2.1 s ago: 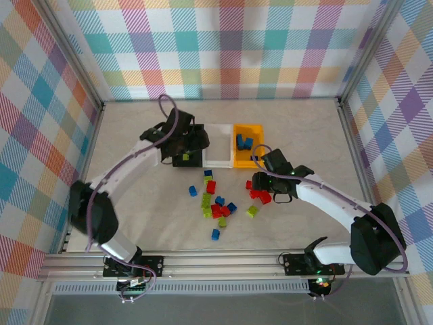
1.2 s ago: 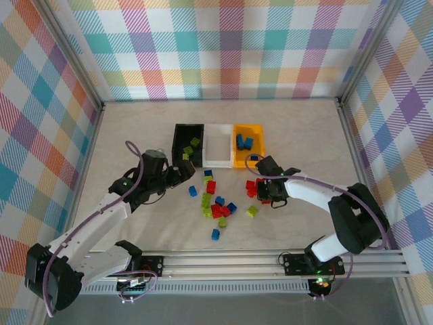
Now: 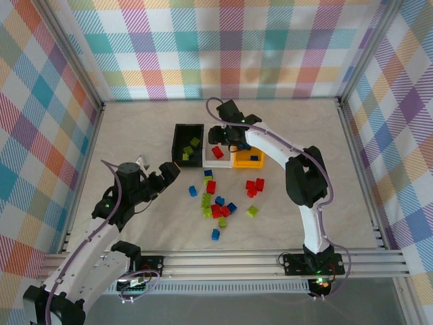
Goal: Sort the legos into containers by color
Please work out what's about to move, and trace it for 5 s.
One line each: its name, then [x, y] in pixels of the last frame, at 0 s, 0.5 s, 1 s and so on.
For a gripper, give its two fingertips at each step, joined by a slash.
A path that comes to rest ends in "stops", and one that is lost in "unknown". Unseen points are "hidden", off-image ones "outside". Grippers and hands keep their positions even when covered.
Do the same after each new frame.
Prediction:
large red lego brick: [211, 187] [211, 187] [211, 187] hidden hidden hidden [225, 153] stops
robot's left gripper: [165, 182]/[178, 168] [187, 187]/[207, 184] [199, 182]/[216, 185] [204, 186]/[215, 189] [210, 182]/[217, 183] [215, 139]/[222, 139] [211, 142]/[228, 142] [178, 177]/[203, 175] [173, 189]/[197, 185] [173, 189]/[197, 185] [171, 192]/[194, 188]
robot's right gripper: [213, 139]/[226, 140] [230, 153]/[244, 154] [246, 170]/[261, 171] [251, 167]/[266, 169] [252, 168]/[267, 170] [253, 172]/[268, 173] [254, 174]/[270, 176] [250, 186]/[266, 188] [249, 192]/[261, 194] [253, 189]/[260, 190] [229, 158]/[235, 158]

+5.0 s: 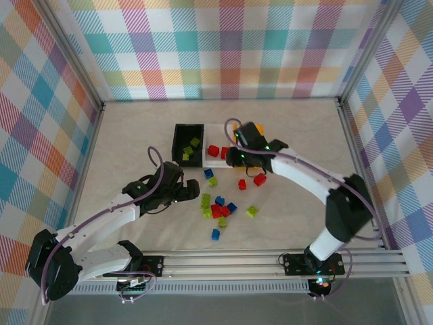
large red lego brick: [260, 179] [260, 179] [260, 179] [260, 179] [260, 180] [262, 179] hidden [216, 144] stops
robot's left gripper: [171, 192]/[194, 188] [169, 194]/[193, 190] [170, 195]/[193, 190] [169, 198]/[192, 194] [169, 200]/[192, 195] [169, 200]/[192, 195] [169, 200]/[192, 195] [169, 201]/[192, 196] [196, 188]/[218, 187] [233, 180]/[250, 184] [236, 181]/[247, 184]
robot's right gripper: [229, 159]/[236, 159] [213, 139]/[226, 139] [232, 157]/[248, 157] [255, 178]/[271, 180] [255, 177]/[269, 181] [258, 177]/[268, 179] [224, 152]/[233, 151] [213, 139]/[228, 139] [242, 164]/[258, 164] [267, 178]/[283, 181] [268, 179]/[285, 181]

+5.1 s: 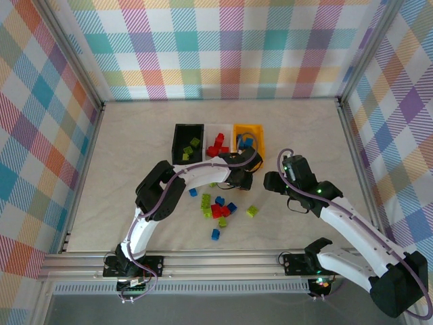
small red lego brick: [242, 186] hidden hidden hidden [213, 150] hidden hidden hidden [213, 150] stops
small green lego brick: [212, 181] [212, 181] [212, 181] [212, 181] hidden hidden hidden hidden hidden [192, 151] [192, 153]
robot's left gripper: [237, 182]/[246, 184] [230, 181]/[234, 182] [213, 138]/[218, 138] [206, 145]/[225, 145] [193, 187]/[214, 188] [204, 183]/[223, 185] [204, 181]/[214, 182] [203, 183]/[210, 183] [183, 147]/[191, 145] [183, 142]/[201, 139] [172, 183]/[193, 178]
robot's right gripper: [268, 178]/[285, 181] [268, 178]/[285, 181] [267, 177]/[283, 180] [267, 179]/[284, 182] [265, 178]/[281, 181] [265, 177]/[281, 180] [265, 177]/[282, 180] [265, 177]/[282, 180] [264, 177]/[281, 181] [265, 177]/[282, 181] [257, 186]/[273, 189]

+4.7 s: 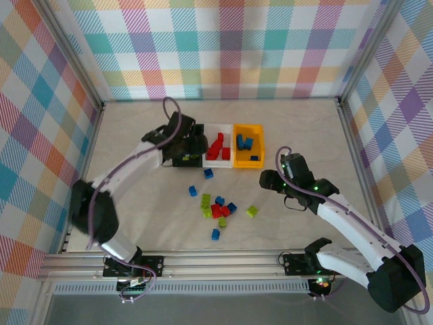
small green lego brick: [252, 211] [252, 211] [252, 211] [233, 193] [214, 175] [195, 157] [195, 157] [195, 157] [195, 157] hidden hidden
small blue lego brick: [193, 191] [193, 191] [193, 191] [193, 191] [193, 191] [193, 191] [193, 191] hidden hidden hidden [248, 154]
robot's left gripper: [182, 150]/[202, 146] [166, 199]/[188, 191] [163, 203]/[184, 194] [161, 204]/[182, 194] [161, 206]/[182, 197] [162, 208]/[183, 199] [174, 205]/[194, 200] [187, 191]/[200, 189] [189, 190]/[194, 189] [221, 153]/[226, 152] [242, 138]/[252, 138]
robot's right gripper: [264, 177]/[281, 181] [248, 200]/[265, 200] [248, 212]/[262, 209] [246, 204]/[254, 202] [195, 156]/[203, 154] [185, 142]/[201, 138] [220, 169]/[235, 165] [238, 181]/[255, 179] [244, 178]/[260, 177] [256, 180]/[272, 181] [259, 183]/[277, 184]

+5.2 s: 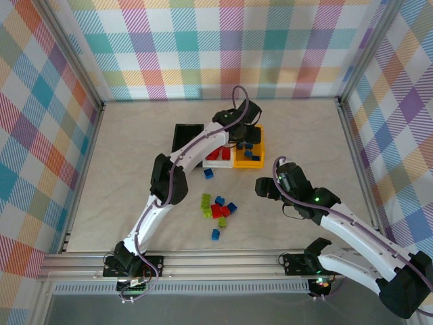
small green lego brick: [222, 222] [222, 222] [222, 222] hidden hidden hidden hidden [184, 142] stops
robot's left gripper: [239, 138]/[255, 138] [203, 168]/[227, 168] [172, 197]/[196, 194] [168, 200]/[191, 195] [164, 202]/[187, 196] [161, 202]/[184, 196] [159, 208]/[182, 201] [160, 209]/[183, 203] [174, 204]/[195, 200] [197, 208]/[213, 209] [199, 211]/[212, 212]
robot's right gripper: [259, 183]/[277, 184] [247, 193]/[264, 193] [225, 228]/[241, 222] [217, 222]/[231, 217] [220, 223]/[228, 220] [215, 212]/[221, 210] [186, 151]/[192, 150] [182, 143]/[194, 141] [218, 166]/[232, 163] [237, 180]/[252, 179] [238, 180]/[253, 179]

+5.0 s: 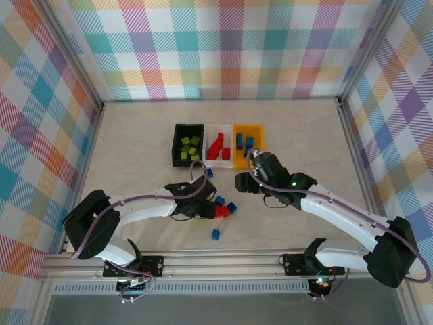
small green lego brick: hidden [206, 214] hidden hidden hidden [196, 137] stops
small blue lego brick: [220, 201] [220, 201] [220, 201] [220, 201] [220, 201] [220, 200] [218, 197] [215, 191] stops
small red lego brick: [225, 211] [225, 211] [225, 211] [225, 211] [225, 211] [225, 210] [222, 205] [219, 199] stops
robot's left gripper: [199, 211]/[211, 212] [198, 210]/[207, 211] [187, 181]/[194, 180] [183, 148]/[190, 146] [177, 145]/[198, 139] [170, 175]/[192, 169] [168, 181]/[190, 174] [167, 184]/[189, 176] [169, 184]/[190, 177] [173, 196]/[195, 190] [168, 198]/[190, 192]
robot's right gripper: [238, 180]/[253, 179] [239, 181]/[254, 180] [241, 180]/[256, 180] [243, 179]/[258, 179] [239, 186]/[255, 186] [233, 211]/[245, 207] [227, 208]/[240, 203] [224, 203]/[236, 199] [230, 198]/[239, 195] [245, 150]/[253, 150] [238, 152]/[254, 152]

